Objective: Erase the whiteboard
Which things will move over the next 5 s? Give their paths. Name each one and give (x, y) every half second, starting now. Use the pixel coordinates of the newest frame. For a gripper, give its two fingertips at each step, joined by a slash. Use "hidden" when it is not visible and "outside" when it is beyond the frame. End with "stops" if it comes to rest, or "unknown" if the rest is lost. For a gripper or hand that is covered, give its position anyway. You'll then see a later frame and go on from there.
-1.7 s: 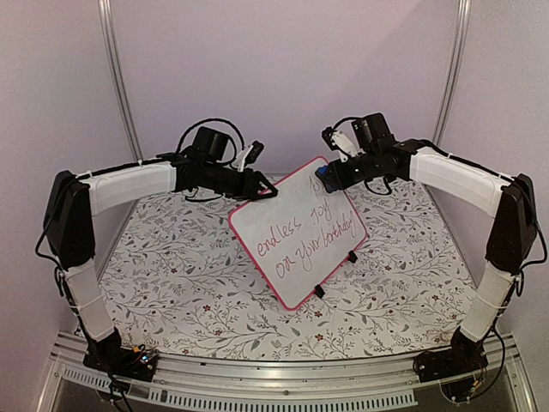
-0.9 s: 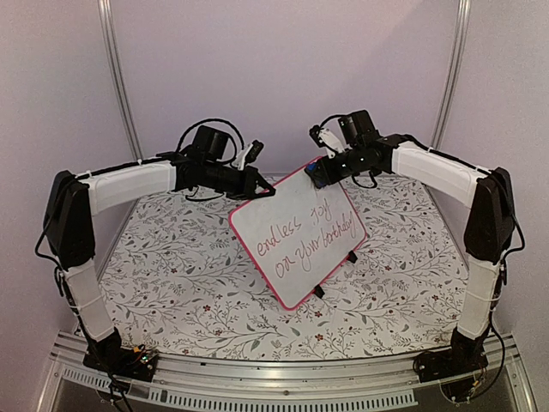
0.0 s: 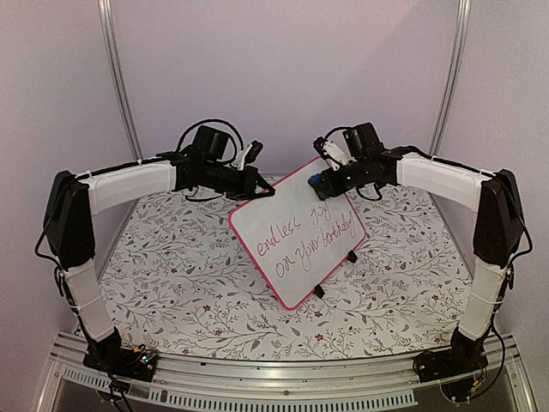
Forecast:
blue eraser: (319, 186) (321, 193) (324, 200) (322, 198) (315, 187) (319, 195) (323, 195) (324, 185) (335, 203) (331, 193) (328, 182)
robot's right gripper: (316, 188)/(321, 185) (318, 194)/(323, 191) (322, 202)/(327, 200) (324, 205)/(329, 203) (311, 184)/(316, 182) (319, 202)/(324, 199) (321, 195)/(327, 193) (321, 183)/(327, 180) (335, 207)/(340, 205) (326, 179)/(331, 177) (328, 185)/(333, 183)

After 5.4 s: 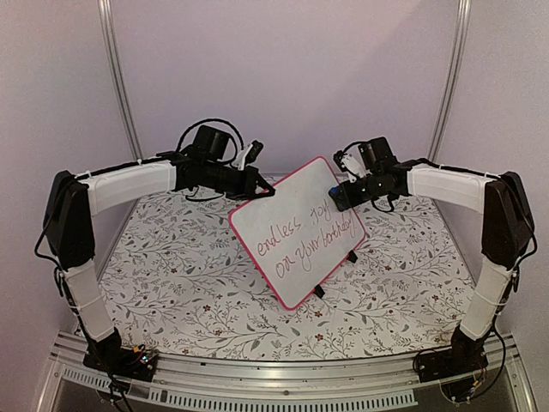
blue eraser: (339, 198) (337, 191) (328, 181) (325, 188) (302, 218) (286, 226) (277, 241) (269, 247) (262, 252) (262, 252) (266, 259)
robot's left gripper: (272, 193)/(272, 193) (272, 193)/(272, 193) (270, 192)/(272, 192) (264, 191)/(274, 190) (246, 179)/(266, 178) (230, 215)/(249, 217) (236, 212)/(245, 213) (239, 211)/(242, 211) stops
robot's right gripper: (336, 199)/(341, 197) (334, 191)/(339, 189) (325, 178)/(330, 176) (322, 188)/(328, 185) (300, 220)/(306, 216) (283, 227)/(289, 222) (274, 240)/(280, 235) (264, 244)/(270, 239) (258, 250)/(264, 245) (258, 251)/(264, 246) (263, 257)/(269, 252)

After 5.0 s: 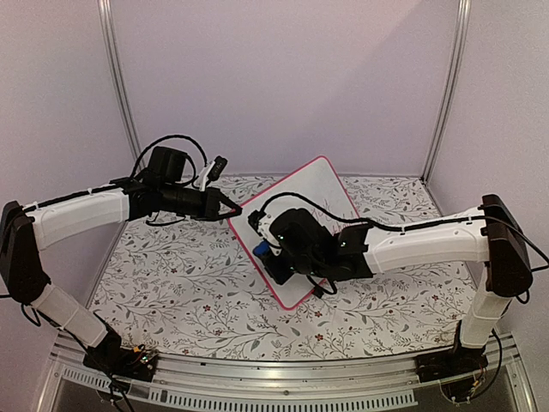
blue eraser: (266, 259) (273, 267) (271, 263) (263, 251) (262, 244) (278, 250) (285, 249) stops
robot's right gripper: (264, 257)/(270, 252) (270, 263)/(276, 258) (273, 266)/(279, 261) (260, 251)/(266, 246) (261, 240)/(267, 235) (279, 255)/(285, 250) (283, 250)/(289, 246) (274, 226)/(280, 221) (277, 235)/(282, 231) (285, 249)/(291, 245) (284, 249)/(290, 245)

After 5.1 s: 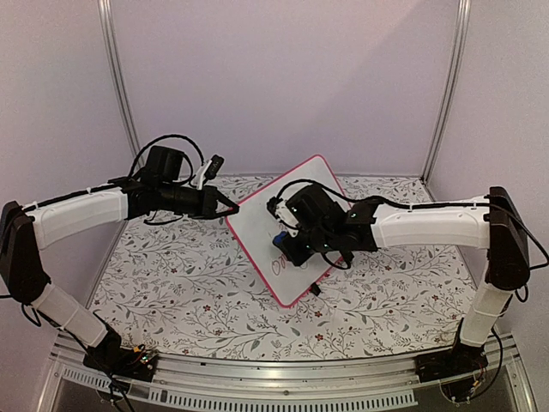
blue eraser: (286, 246) (275, 234) (291, 250) (292, 237) (284, 221) (287, 228) (293, 238) (296, 241) (298, 231) (298, 213) (298, 218)
robot's right gripper: (282, 246)/(288, 242) (273, 233)/(279, 229) (293, 254)/(298, 249) (290, 234)/(296, 230) (281, 220)/(287, 216) (285, 229)/(291, 225) (291, 240)/(297, 236) (294, 245)/(300, 241) (299, 211)/(305, 207) (294, 212)/(300, 208) (295, 220)/(300, 217)

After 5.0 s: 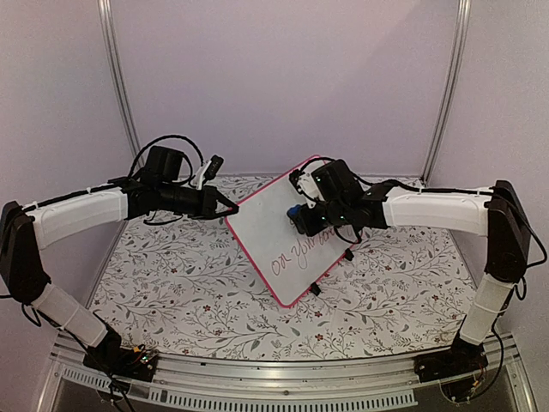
blue eraser: (298, 219) (302, 229) (301, 226) (299, 221) (293, 222) (301, 232) (310, 234) (314, 200) (313, 208) (318, 223) (321, 230)
robot's right gripper: (295, 221)/(301, 218) (299, 231)/(305, 228) (302, 241)/(308, 238) (296, 221)/(302, 218) (289, 222)/(295, 219) (300, 241)/(306, 238) (309, 230)/(315, 227) (311, 201)/(317, 198) (310, 209)/(315, 207) (315, 223)/(320, 220) (318, 232)/(324, 229)

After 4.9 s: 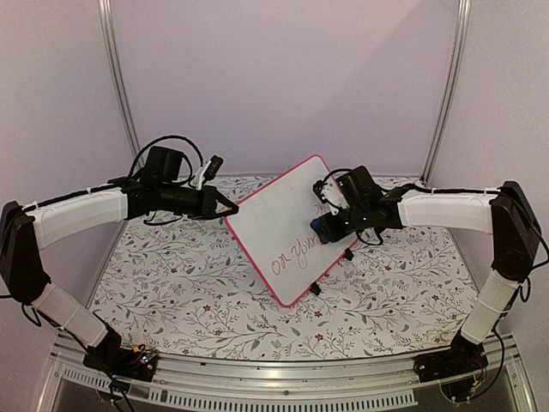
blue eraser: (321, 230) (324, 233) (322, 204) (321, 203) (323, 209) (326, 216) (328, 222) (330, 228) (328, 211) (325, 199) (324, 202)
robot's right gripper: (318, 231)/(323, 228) (323, 233)/(328, 230) (320, 192)/(326, 190) (317, 202)/(323, 200) (320, 211)/(326, 209) (323, 219)/(328, 217) (326, 230)/(332, 228) (329, 231)/(334, 229) (326, 211)/(331, 209) (319, 192)/(325, 190) (324, 211)/(330, 210)

